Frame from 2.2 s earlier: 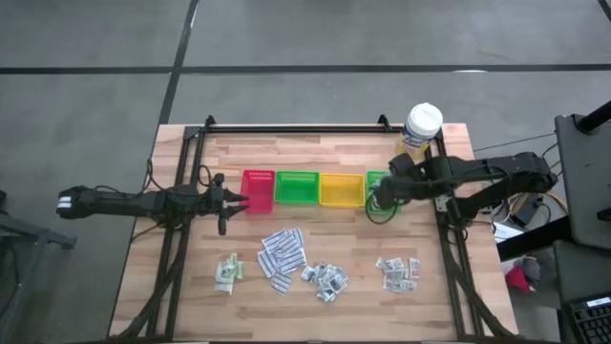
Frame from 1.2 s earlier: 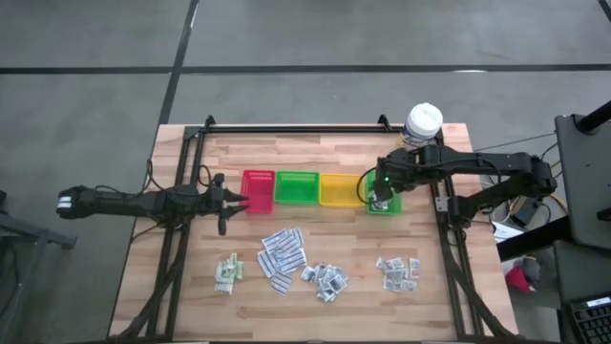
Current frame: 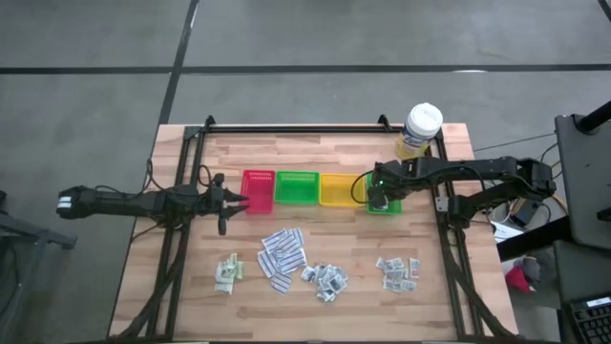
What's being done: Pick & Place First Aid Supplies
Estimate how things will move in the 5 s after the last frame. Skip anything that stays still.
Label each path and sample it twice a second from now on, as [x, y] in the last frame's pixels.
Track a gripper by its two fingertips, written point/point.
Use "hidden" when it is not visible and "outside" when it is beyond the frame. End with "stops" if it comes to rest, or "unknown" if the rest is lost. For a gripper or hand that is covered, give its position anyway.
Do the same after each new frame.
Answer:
robot's right gripper: [387, 195]/[387, 195] [387, 195]/[387, 195] [386, 197]/[390, 194] [382, 193]/[386, 190] [370, 216]/[370, 216] [354, 251]/[354, 251] [341, 272]/[341, 272] [336, 286]/[335, 285] [338, 284]/[336, 278] stops

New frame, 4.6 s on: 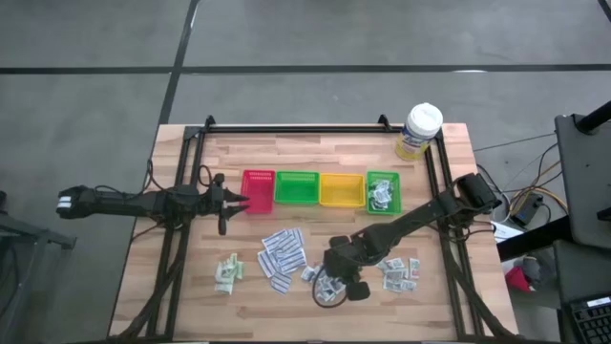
white sachet: [337, 284] [337, 284] [337, 284] [336, 284] [335, 285] [335, 284] [337, 283] [340, 280] [342, 275] [345, 270] hidden
robot's right gripper: [339, 282]/[337, 277] [339, 282]/[338, 277] [336, 281]/[335, 275] [337, 283]/[336, 278] [337, 283]/[336, 279] [338, 279]/[337, 279] [340, 279]/[340, 279] [344, 276]/[344, 276] [350, 270]/[350, 270] [356, 265]/[356, 265] [367, 230]/[367, 230]

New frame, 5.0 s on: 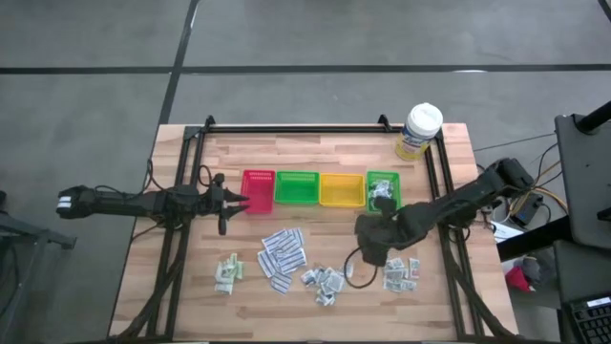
robot's right gripper: [367, 230]/[367, 230] [384, 194]/[384, 193] [396, 177]/[396, 177] [397, 183]/[397, 183] [389, 186]/[389, 186] [387, 191]/[387, 191] [387, 191]/[387, 191] [385, 191]/[388, 191] [377, 193]/[383, 191] [363, 216]/[366, 215] [351, 244]/[352, 241]

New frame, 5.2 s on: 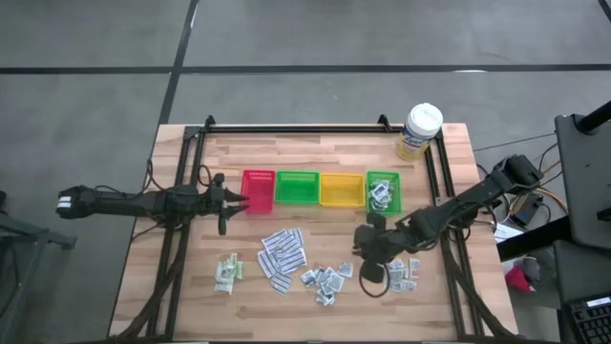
robot's right gripper: [353, 254]/[354, 250] [350, 266]/[350, 261] [347, 278]/[345, 270] [348, 271]/[345, 264] [346, 267]/[343, 260] [344, 269]/[342, 263] [346, 268]/[344, 263] [346, 266]/[346, 265] [351, 257]/[351, 257] [364, 224]/[364, 224] [383, 194]/[383, 194]

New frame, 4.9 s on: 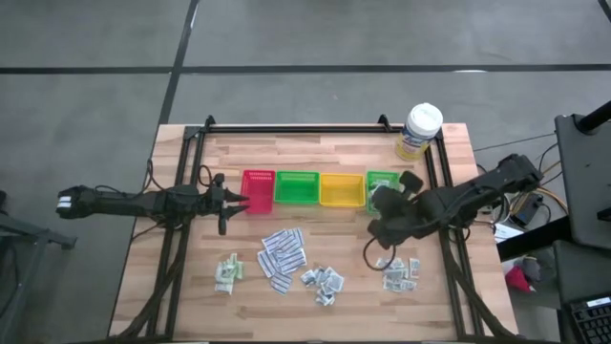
robot's right gripper: [379, 198]/[380, 197] [386, 183]/[386, 183] [390, 184]/[390, 184] [386, 193]/[386, 193] [387, 194]/[387, 194] [387, 193]/[388, 193] [384, 196]/[385, 194] [384, 197]/[388, 193] [381, 202]/[384, 199] [373, 222]/[375, 220] [363, 248]/[364, 245]

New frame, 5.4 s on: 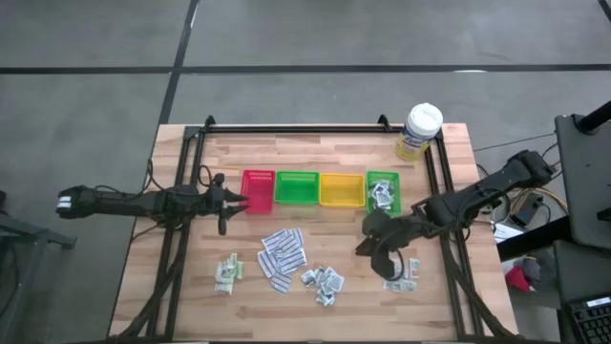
robot's right gripper: [357, 255]/[357, 252] [355, 274]/[355, 272] [342, 292]/[341, 289] [332, 294]/[332, 290] [331, 293]/[330, 286] [330, 290]/[330, 283] [329, 289]/[330, 283] [332, 284]/[333, 280] [332, 281]/[332, 280] [333, 280]/[333, 280] [340, 269]/[340, 269]

